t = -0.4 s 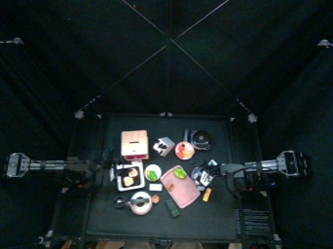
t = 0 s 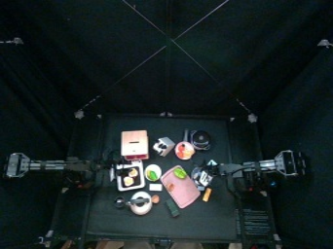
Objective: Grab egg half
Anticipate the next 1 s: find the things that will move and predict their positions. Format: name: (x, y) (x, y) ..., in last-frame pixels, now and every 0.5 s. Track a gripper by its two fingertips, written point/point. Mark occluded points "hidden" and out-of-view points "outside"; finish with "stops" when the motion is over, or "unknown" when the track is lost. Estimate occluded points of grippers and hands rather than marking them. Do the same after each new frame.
right gripper: (189, 167)/(193, 161) (185, 172)/(189, 158) (187, 173)/(190, 159)

